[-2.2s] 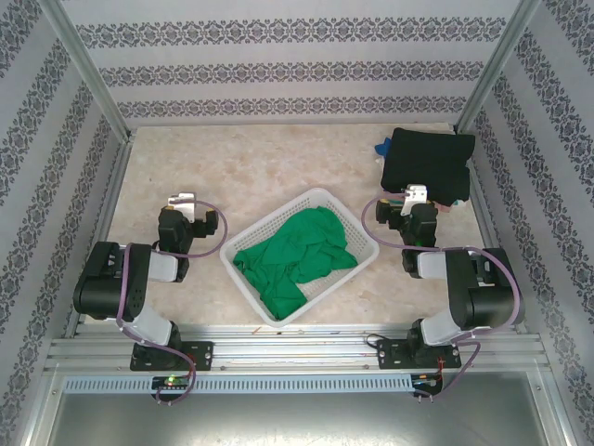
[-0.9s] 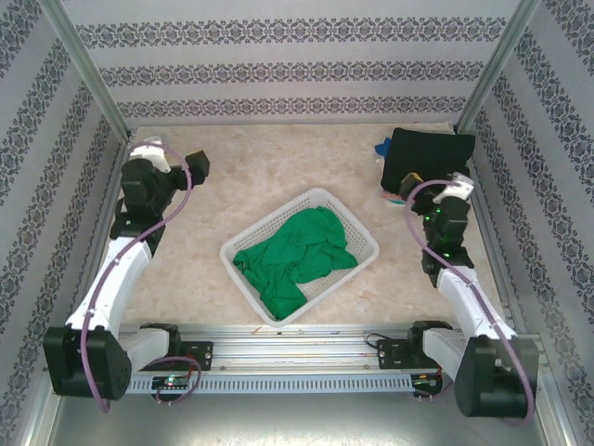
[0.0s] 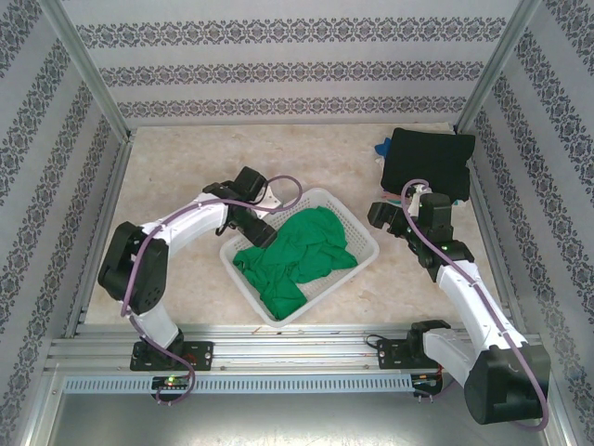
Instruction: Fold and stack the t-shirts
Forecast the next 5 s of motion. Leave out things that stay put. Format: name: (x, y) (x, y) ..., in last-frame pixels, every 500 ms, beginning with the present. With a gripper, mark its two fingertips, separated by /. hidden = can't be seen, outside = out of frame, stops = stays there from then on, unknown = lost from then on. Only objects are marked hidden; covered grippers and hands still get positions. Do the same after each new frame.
white plastic basket: (299, 256) (291, 234) (211, 177) (198, 174) (185, 173) (171, 172) (147, 170) (141, 168) stops
green t-shirt: (295, 258) (287, 239) (207, 184) (197, 182) (186, 180) (173, 179) (149, 175) stops
robot's left gripper: (252, 223)/(269, 239) (248, 218)/(251, 221) (167, 187)/(171, 187) (134, 162)/(160, 162) (215, 162)/(243, 166) (213, 177)/(220, 179) (189, 176)/(194, 176) (179, 173)/(188, 174) (164, 159)/(196, 159) (131, 176)/(157, 166) (151, 173)/(155, 170)

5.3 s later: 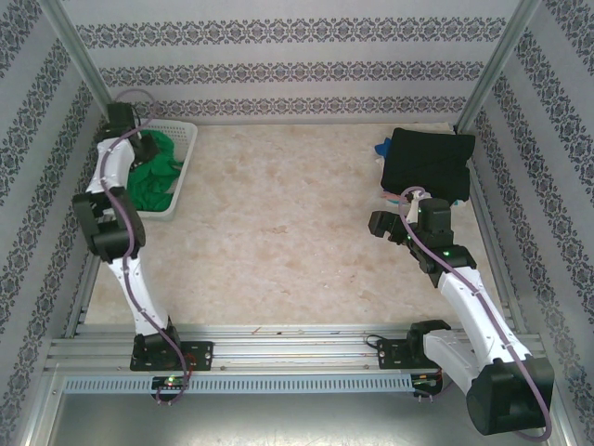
green t-shirt: (146, 173) (170, 142) (242, 148) (285, 200) (285, 227) (287, 226) (292, 224) (297, 222) stops
robot's left gripper: (147, 156)/(147, 156) (126, 95)/(127, 95) (222, 75)/(222, 75) (234, 179)/(251, 174) (255, 236)/(269, 235) (258, 256)/(269, 254) (259, 245)/(259, 245) (231, 194)/(231, 194) (224, 178)/(244, 175) (239, 239)/(263, 238) (255, 239)/(255, 239)
robot's right gripper: (375, 217)/(405, 224) (370, 218)/(400, 224) (371, 214)/(399, 219) (348, 226)/(374, 228) (320, 251)/(340, 247) (307, 240)/(322, 235) (326, 226)/(326, 226) (352, 211)/(352, 211) (360, 215)/(361, 215) (348, 213)/(365, 212) (292, 191)/(308, 187)

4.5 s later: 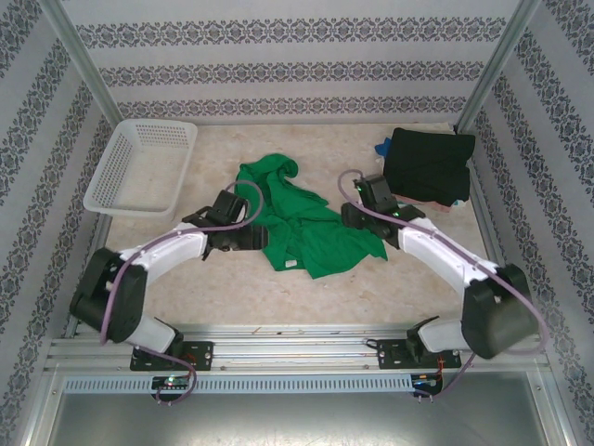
green t-shirt: (303, 220) (299, 220) (289, 216) (282, 211) (285, 213) (286, 213) (283, 213) stops
robot's left gripper: (239, 240)/(263, 239) (255, 238)/(255, 238) (231, 183)/(231, 183) (221, 173)/(236, 171) (236, 258)/(255, 257) (246, 247)/(258, 246) (231, 230)/(232, 230) (217, 215)/(233, 213) (218, 267)/(233, 265) (224, 275)/(226, 274) (207, 203)/(208, 203)
robot's right gripper: (347, 213)/(364, 212) (292, 191)/(307, 187) (322, 192)/(323, 192) (352, 216)/(355, 216) (333, 238)/(348, 237) (324, 240)/(337, 238) (356, 237)/(357, 237) (377, 225)/(378, 225) (378, 226)/(378, 226) (377, 227)/(377, 227) (383, 213)/(383, 214)

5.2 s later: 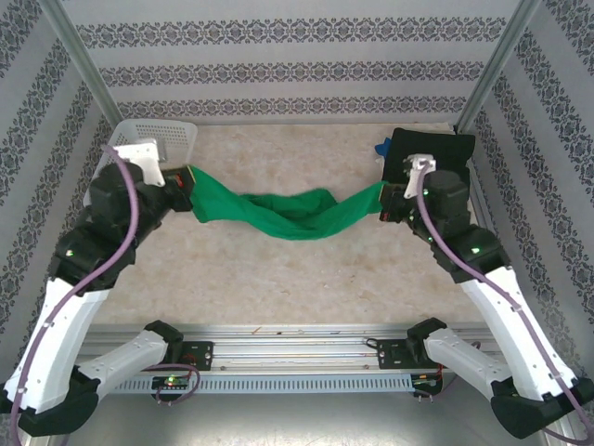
green t-shirt: (283, 209) (286, 152) (289, 96) (288, 141) (286, 211) (285, 211) (284, 210) (287, 216) stops
robot's left gripper: (188, 170)/(188, 170) (183, 68)/(183, 67) (154, 16)/(155, 16) (183, 178)/(184, 178) (212, 255)/(212, 255) (198, 255)/(198, 255) (172, 239)/(172, 239) (184, 250)/(184, 250) (189, 247)/(189, 247) (190, 231)/(191, 231) (194, 228)/(194, 228)
robot's right gripper: (385, 189)/(385, 189) (388, 95)/(388, 95) (409, 30)/(410, 30) (381, 176)/(382, 176) (389, 238)/(390, 239) (395, 241)/(396, 241) (386, 263)/(388, 264) (387, 264)/(397, 269) (369, 285)/(387, 290) (366, 287)/(384, 295) (380, 293)/(387, 298)

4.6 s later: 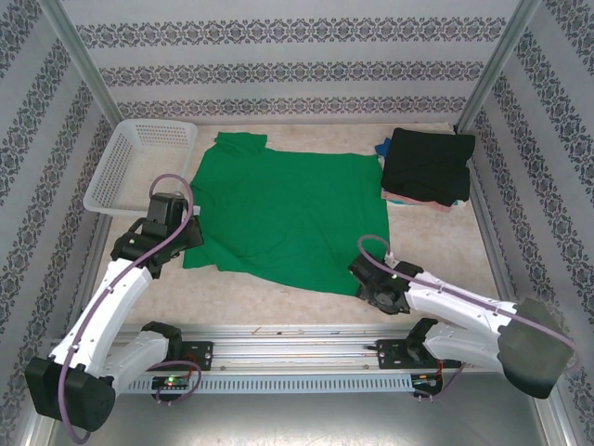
green t-shirt: (288, 217) (288, 217) (288, 216) (287, 209) (287, 200) stops
robot's left gripper: (191, 230)/(191, 230) (194, 228)/(194, 228) (194, 227)/(194, 227) (195, 220)/(195, 220) (204, 190)/(204, 190) (204, 184)/(204, 184) (197, 184)/(197, 184) (197, 187)/(197, 187) (175, 221)/(175, 221) (186, 220)/(186, 220) (198, 192)/(198, 192)
robot's right gripper: (367, 291)/(386, 300) (382, 293)/(388, 298) (385, 290)/(385, 290) (388, 254)/(388, 254) (385, 227)/(385, 228) (378, 209)/(379, 210) (380, 213)/(381, 214) (380, 215)/(380, 215) (390, 242)/(391, 242) (388, 236)/(389, 237) (381, 216)/(382, 217)

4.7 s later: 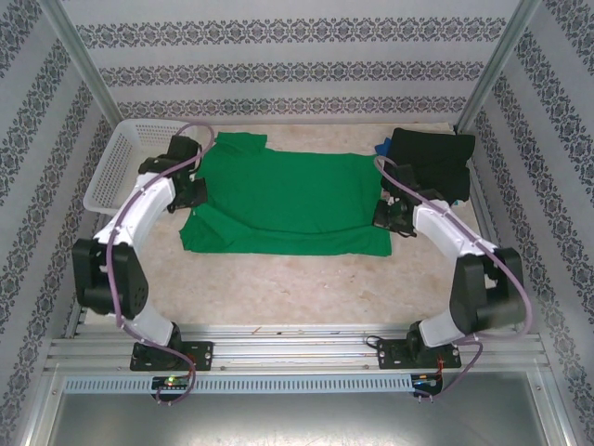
green t-shirt: (285, 200) (285, 199) (285, 199) (285, 201) (285, 207) (284, 214) stops
robot's left gripper: (191, 202)/(192, 202) (199, 194)/(199, 194) (198, 178)/(211, 178) (196, 218)/(213, 215) (200, 247)/(213, 244) (193, 267)/(205, 263) (207, 245)/(224, 241) (218, 251)/(230, 248) (231, 242)/(233, 242) (245, 218)/(245, 218) (243, 211)/(257, 211)
robot's right gripper: (384, 222)/(385, 223) (380, 217)/(381, 217) (380, 211)/(390, 213) (351, 239)/(359, 241) (353, 243)/(361, 246) (357, 259)/(366, 261) (357, 248)/(366, 250) (359, 246)/(368, 249) (360, 245)/(370, 248) (363, 246)/(372, 248) (367, 246)/(376, 249)

